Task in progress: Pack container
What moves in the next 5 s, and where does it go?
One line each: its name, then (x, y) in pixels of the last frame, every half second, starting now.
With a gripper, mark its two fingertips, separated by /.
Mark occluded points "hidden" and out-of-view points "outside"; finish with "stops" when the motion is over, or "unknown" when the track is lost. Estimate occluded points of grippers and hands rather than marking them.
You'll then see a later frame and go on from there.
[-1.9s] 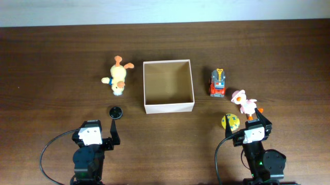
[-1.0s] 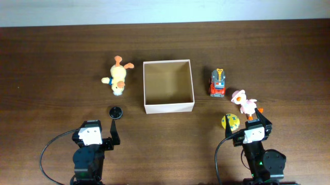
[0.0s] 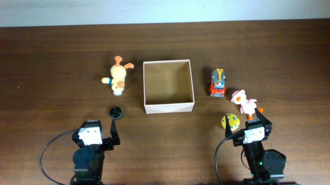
red and grey toy truck: (218, 83) (218, 83) (218, 83) (218, 83) (218, 83) (218, 83) (218, 82) (219, 82) (220, 82) (222, 67) (208, 54)
robot's right gripper: (227, 116)/(255, 109) (229, 114)/(257, 107) (237, 99)/(268, 93) (233, 42)/(262, 34) (215, 53)/(237, 53) (207, 69)/(229, 68) (208, 80)/(230, 78) (210, 85)/(227, 84) (215, 82)/(222, 81) (216, 69)/(223, 68) (203, 46)/(211, 42)

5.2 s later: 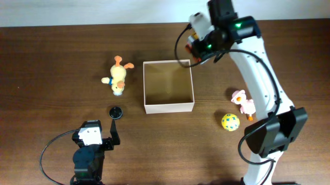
red and grey toy truck: (199, 49) (180, 58) (178, 63) (176, 69) (174, 72) stops
robot's right gripper: (192, 52)/(199, 47) (178, 63)/(181, 54) (175, 69)/(177, 61) (174, 74)/(175, 66) (173, 77)/(174, 69) (173, 79)/(173, 71) (173, 79)/(174, 71) (176, 78)/(176, 70) (177, 80)/(178, 66) (170, 70)/(172, 60) (174, 75)/(174, 75)

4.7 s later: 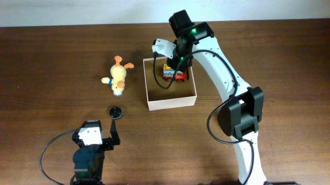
pink toy duck: (246, 104) (246, 104) (246, 104) (246, 104) (246, 104) (246, 104) (246, 104) (246, 104) (246, 104) (247, 96) (248, 88)
robot's right gripper: (170, 66)/(170, 65) (175, 80)/(175, 80) (178, 79)/(178, 79) (180, 75)/(180, 75) (183, 63)/(189, 56) (238, 42)/(267, 37) (261, 79)/(290, 79) (245, 104)/(268, 101) (239, 107)/(260, 103) (238, 107)/(254, 103) (246, 100)/(246, 100)

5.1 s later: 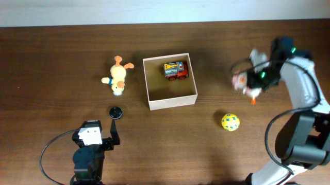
pink toy duck: (248, 87) (203, 53) (184, 70) (183, 76) (182, 82) (179, 88) (177, 91) (178, 91) (179, 91) (192, 83) (200, 76)
white open cardboard box: (170, 82) (170, 82) (170, 82) (170, 82) (170, 82) (171, 82) (171, 82) (171, 82) (171, 82) (181, 77) (190, 71)
robot's right gripper: (247, 87)/(247, 87) (203, 51)/(203, 51) (183, 71)/(183, 71) (186, 73)/(186, 73) (183, 77)/(189, 75) (181, 78)/(189, 75) (174, 80)/(174, 80) (158, 93)/(158, 93) (159, 96)/(159, 96) (175, 88)/(175, 88) (186, 71)/(186, 71)

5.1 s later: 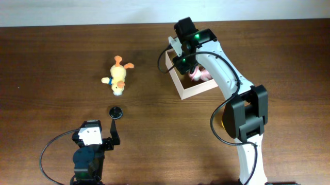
pink toy duck: (202, 75) (200, 76) (195, 79) (185, 84) (186, 83) (186, 84) (186, 84) (186, 84) (185, 85) (185, 81) (189, 79)
white open cardboard box: (192, 70) (191, 71) (185, 73) (180, 76) stops
robot's right gripper: (183, 67)/(183, 67) (184, 75)/(184, 75) (167, 81)/(167, 81) (159, 73)/(167, 69) (174, 78)/(183, 68) (181, 86)/(186, 80) (182, 83)/(182, 83) (178, 87)/(185, 78) (178, 89)/(181, 85) (180, 81)/(180, 81) (187, 75)/(187, 75)

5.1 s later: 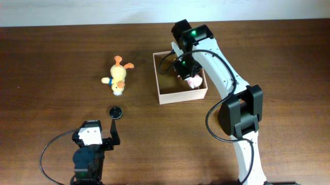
robot's right gripper: (187, 76)/(187, 76) (189, 77)/(189, 77) (192, 73)/(193, 73) (193, 73)/(193, 73) (191, 75)/(198, 73) (191, 74)/(196, 73) (178, 84)/(186, 80) (189, 82)/(189, 82) (188, 71)/(188, 71) (185, 83)/(194, 78) (186, 88)/(194, 83)

